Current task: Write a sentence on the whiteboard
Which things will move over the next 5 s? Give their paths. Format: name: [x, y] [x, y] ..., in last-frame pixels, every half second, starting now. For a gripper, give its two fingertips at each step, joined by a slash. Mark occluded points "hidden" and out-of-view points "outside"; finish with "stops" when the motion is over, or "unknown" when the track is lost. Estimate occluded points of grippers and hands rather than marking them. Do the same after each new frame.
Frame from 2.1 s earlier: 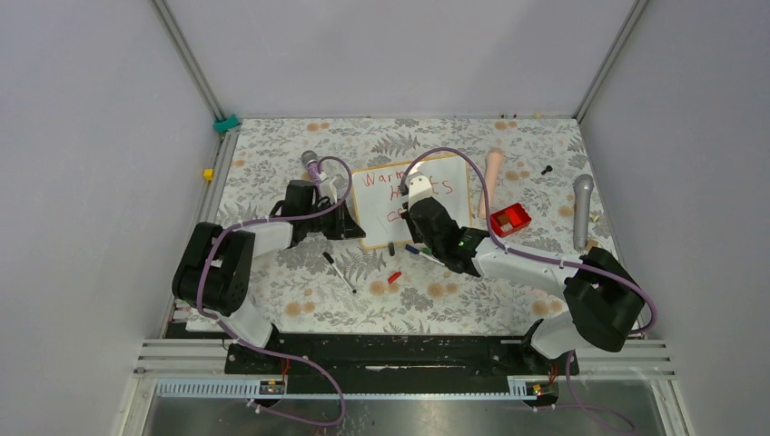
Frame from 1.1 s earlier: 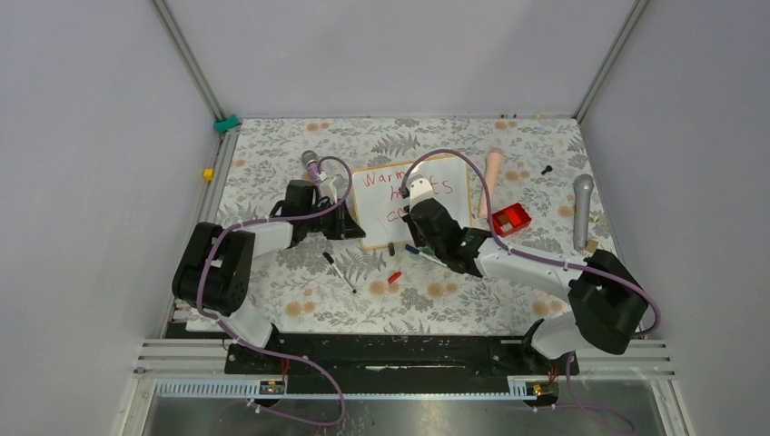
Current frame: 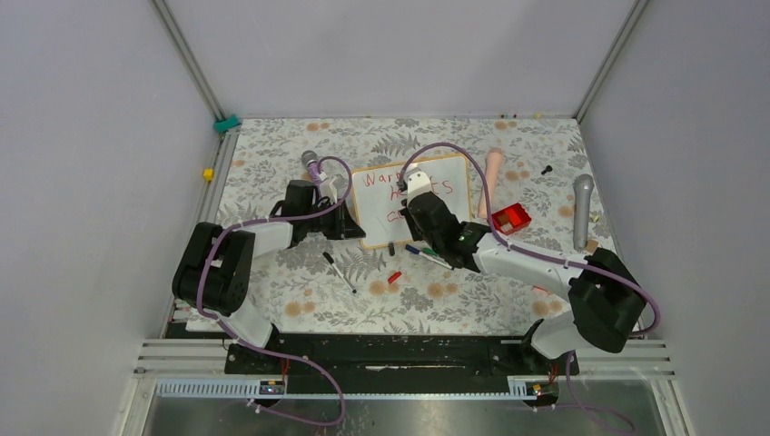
red marker: [403, 212] [402, 211] [402, 210] [403, 208] [405, 207] [406, 208] [408, 212] [418, 209] [420, 208] [426, 217] [425, 215]
robot's right gripper: [412, 216]/[415, 215] [413, 215]/[415, 214] [413, 215]/[416, 214] [415, 212]/[417, 211] [417, 211]/[420, 210] [418, 212]/[420, 211] [420, 220]/[423, 219] [425, 214]/[427, 213] stops

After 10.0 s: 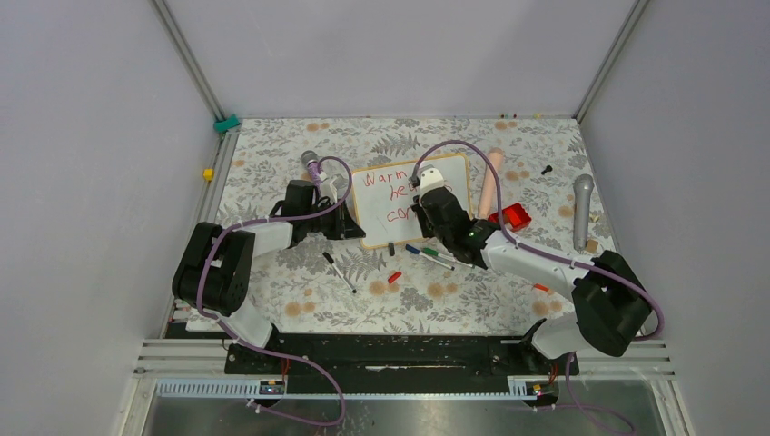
red marker: [415, 207] [416, 205] [418, 204] [421, 206] [424, 209] [430, 208] [432, 204] [427, 204] stops

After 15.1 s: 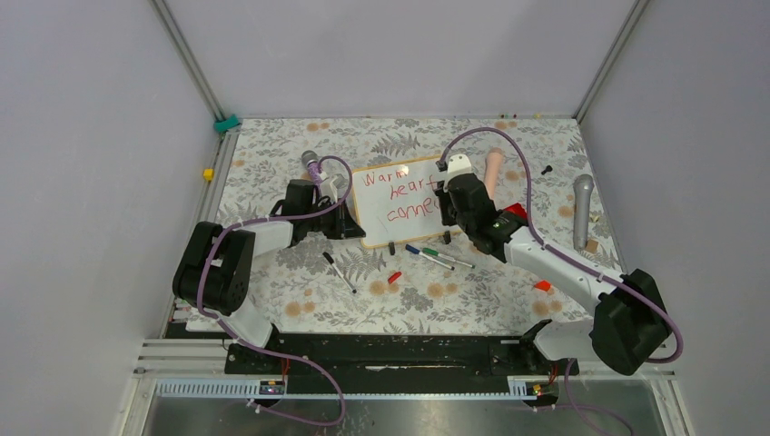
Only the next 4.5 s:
robot's right gripper: [442, 203]/[445, 202] [442, 210]/[444, 209] [442, 210]/[444, 210] [443, 210]/[446, 210] [448, 210]/[450, 209] [450, 203]/[453, 202] [451, 205]/[453, 204] [454, 203]/[457, 202] [458, 198]/[461, 198] [456, 195]/[459, 195]

